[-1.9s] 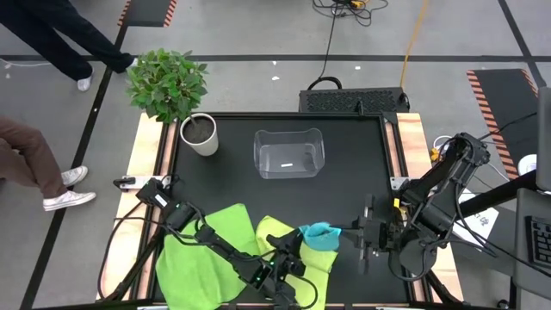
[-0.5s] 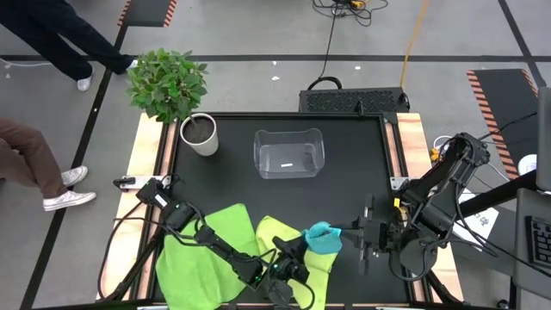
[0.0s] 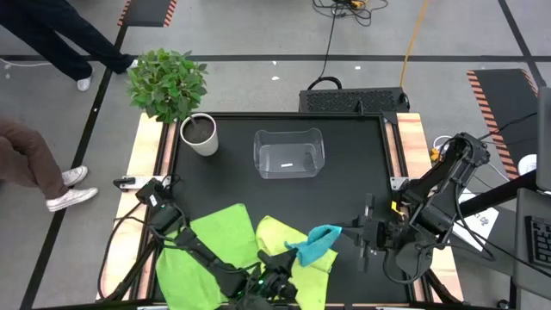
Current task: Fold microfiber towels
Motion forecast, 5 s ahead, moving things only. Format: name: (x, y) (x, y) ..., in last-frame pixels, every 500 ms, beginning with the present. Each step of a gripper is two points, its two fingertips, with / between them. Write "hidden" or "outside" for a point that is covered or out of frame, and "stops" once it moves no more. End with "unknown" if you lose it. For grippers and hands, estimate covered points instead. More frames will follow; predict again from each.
blue microfiber towel: (314, 244) (310, 227) (307, 215) (300, 222) (296, 227) stops
left gripper: (298, 251)/(295, 248) (281, 221)/(278, 219) (274, 206)/(271, 204) (270, 220)/(268, 218) (272, 233)/(269, 226) (275, 242)/(273, 232) (280, 251)/(279, 241) (283, 251)/(282, 242) (275, 251)/(275, 242) (283, 256)/(283, 246) (283, 254)/(283, 244)
right gripper: (331, 225)/(331, 227) (336, 213)/(335, 215) (340, 208)/(340, 211) (335, 220)/(336, 222) (332, 226)/(333, 228) stops

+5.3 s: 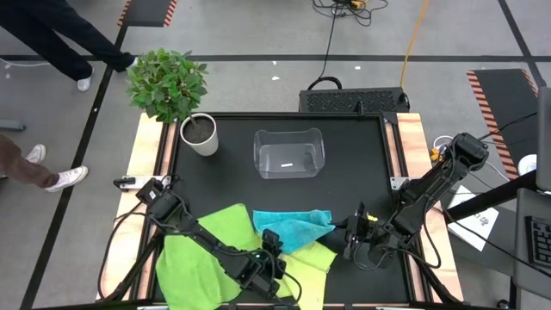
blue microfiber towel: (292, 228) (298, 222) (304, 216) (305, 214) (297, 216) (291, 220) (287, 228) stops
left gripper: (282, 251)/(282, 243) (283, 234)/(282, 227) (283, 216)/(281, 212) (279, 209)/(276, 207) (268, 221)/(265, 218) (258, 234)/(256, 231) (256, 248)/(253, 245) (259, 250)/(257, 245) (260, 257)/(260, 248) (260, 265)/(261, 257) (258, 273)/(258, 264)
right gripper: (329, 223)/(330, 226) (332, 216)/(333, 218) (336, 208)/(336, 211) (336, 208)/(337, 210) (331, 216)/(332, 219) (327, 226)/(328, 229) (324, 238)/(324, 242) (324, 237)/(323, 244) (323, 234)/(320, 243) stops

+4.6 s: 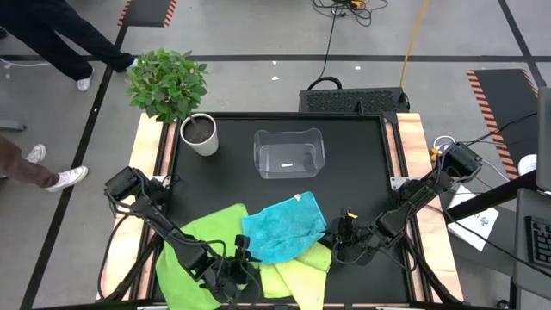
blue microfiber towel: (284, 229) (284, 229) (284, 229) (284, 228) (285, 227) (287, 227) (290, 226) (293, 225) (294, 224) stops
left gripper: (259, 269)/(261, 260) (257, 274)/(257, 264) (257, 272)/(257, 263) (261, 268)/(261, 261) (269, 263)/(268, 260) (273, 259)/(272, 257) (277, 255)/(276, 252) (281, 251)/(280, 248) (281, 244)/(280, 242) (282, 238)/(281, 235) (282, 232)/(282, 229)
right gripper: (321, 231)/(318, 241) (321, 231)/(318, 241) (320, 229)/(316, 240) (318, 227)/(315, 239) (317, 226)/(318, 233) (317, 226)/(319, 231) (317, 226)/(319, 229) stops

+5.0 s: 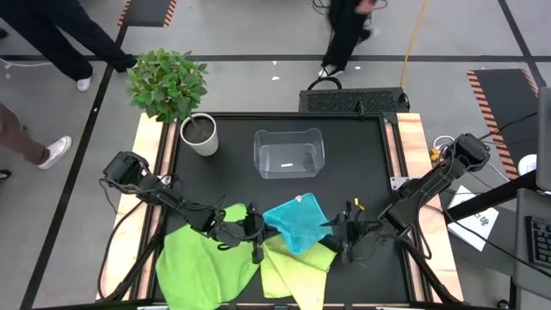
left gripper: (282, 232)/(282, 229) (279, 225)/(277, 223) (275, 219)/(273, 216) (269, 219)/(267, 216) (263, 219)/(261, 215) (258, 222)/(257, 217) (254, 226)/(253, 218) (261, 233)/(259, 224) (271, 240)/(268, 230) (272, 245)/(270, 239) (266, 245)/(266, 242)
right gripper: (320, 225)/(322, 226) (322, 224)/(324, 226) (325, 223)/(325, 226) (323, 220)/(323, 223) (321, 218)/(322, 221) (321, 216)/(322, 223) (323, 215)/(323, 225) (325, 216)/(327, 226) (327, 217)/(331, 228) stops

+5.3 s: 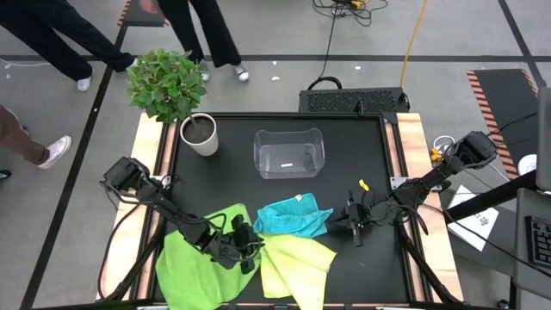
left gripper: (265, 244)/(264, 239) (268, 245)/(265, 236) (270, 244)/(265, 233) (269, 244)/(265, 232) (269, 245)/(264, 232) (269, 245)/(264, 232) (269, 244)/(265, 230) (271, 235)/(268, 222) (273, 232)/(269, 219) stops

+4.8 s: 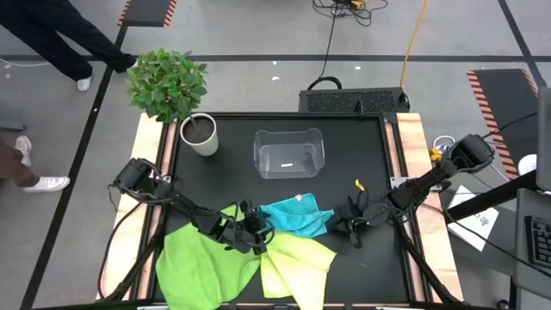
left gripper: (275, 227)/(270, 214) (272, 233)/(267, 222) (271, 248)/(266, 235) (269, 234)/(264, 223) (271, 229)/(266, 220) (276, 225)/(272, 220) (282, 224)/(278, 220) (281, 218)/(278, 215) (286, 211)/(283, 208) (290, 207)/(288, 205) (292, 205)/(290, 203)
right gripper: (330, 216)/(327, 226) (325, 216)/(326, 223) (322, 214)/(324, 217) (321, 213)/(323, 215) (321, 213)/(323, 215) (321, 213)/(323, 215) (321, 213)/(323, 216) (324, 217)/(326, 220) (323, 214)/(326, 219) (318, 210)/(320, 219) (309, 208)/(309, 218)

